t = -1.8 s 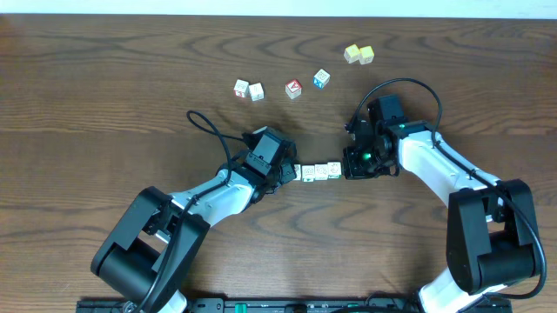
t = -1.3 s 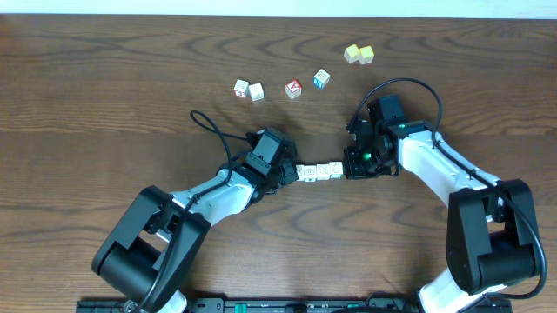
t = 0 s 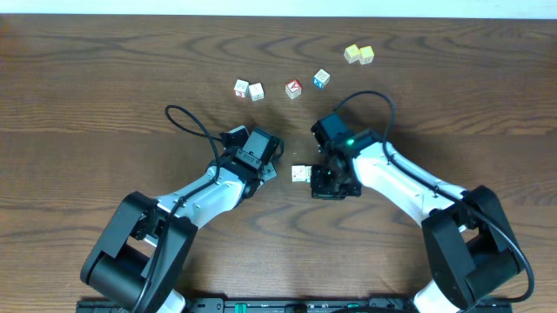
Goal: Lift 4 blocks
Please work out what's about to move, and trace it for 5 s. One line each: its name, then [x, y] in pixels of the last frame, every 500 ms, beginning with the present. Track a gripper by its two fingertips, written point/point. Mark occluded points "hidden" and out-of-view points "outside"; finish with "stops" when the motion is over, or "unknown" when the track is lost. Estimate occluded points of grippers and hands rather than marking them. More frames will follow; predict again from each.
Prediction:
robot's left gripper: [259, 167]/[260, 167] [257, 167]/[259, 166] [257, 167]/[259, 166] [256, 167]/[259, 166] [256, 167]/[259, 166] [256, 167]/[259, 166] [257, 167]/[258, 166] [256, 167]/[258, 167] [246, 171]/[248, 170] [238, 172]/[239, 171] [237, 172]/[238, 171]
robot's right gripper: [323, 195]/[323, 195] [327, 190]/[327, 190] [326, 187]/[326, 187] [325, 185]/[325, 185] [325, 184]/[325, 184] [325, 183]/[325, 183] [325, 184]/[325, 184] [330, 187]/[330, 187] [331, 191]/[331, 191] [331, 191]/[331, 191] [322, 190]/[322, 190]

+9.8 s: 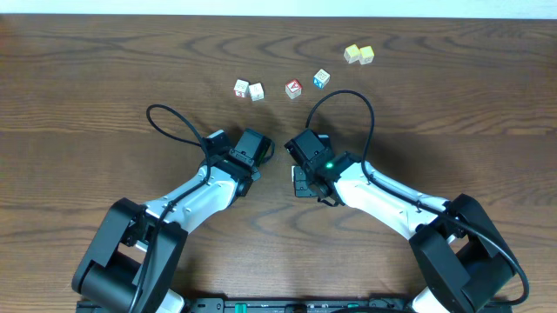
robot's right gripper: [311, 182]/[311, 182] [303, 188]/[303, 188] [300, 186]/[300, 186] [301, 183]/[301, 183] [300, 182]/[300, 182] [300, 182]/[300, 182] [301, 183]/[301, 183] [302, 186]/[302, 186] [301, 184]/[301, 184] stops

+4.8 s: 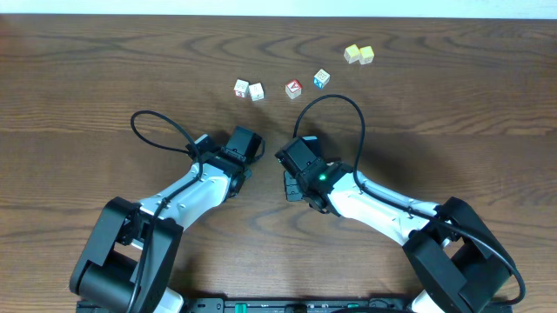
robot's left gripper: [227, 176]/[228, 175] [227, 176]/[228, 175] [227, 176]/[228, 175] [227, 176]/[228, 175] [227, 176]/[228, 175] [227, 176]/[228, 175] [227, 176]/[228, 175] [227, 176]/[228, 175] [227, 176]/[228, 175] [245, 166]/[246, 165] [266, 173]/[267, 172]
robot's right gripper: [301, 181]/[301, 181] [301, 184]/[301, 184] [293, 150]/[293, 150] [294, 157]/[294, 157] [295, 157]/[295, 157] [296, 160]/[296, 160] [297, 160]/[297, 160] [298, 161]/[298, 161] [298, 160]/[298, 160] [338, 135]/[338, 135] [409, 154]/[409, 154]

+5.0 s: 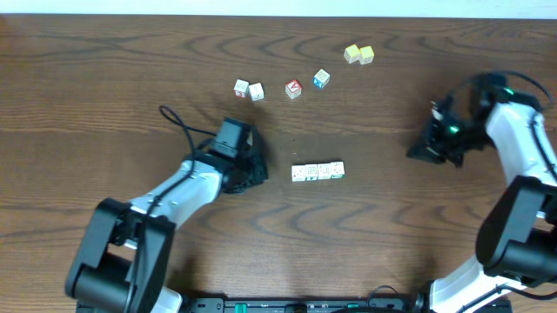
robot's left gripper: [266, 173]/[267, 172] [270, 166]/[271, 165] [280, 169]/[281, 169] [278, 169]/[279, 169] [286, 172]/[288, 172] [290, 174]/[291, 174] stops
robot's right gripper: [409, 154]/[409, 154] [395, 163]/[395, 163] [372, 165]/[372, 165] [366, 166]/[366, 166] [359, 166]/[359, 166] [353, 168]/[353, 168] [344, 171]/[344, 171] stops

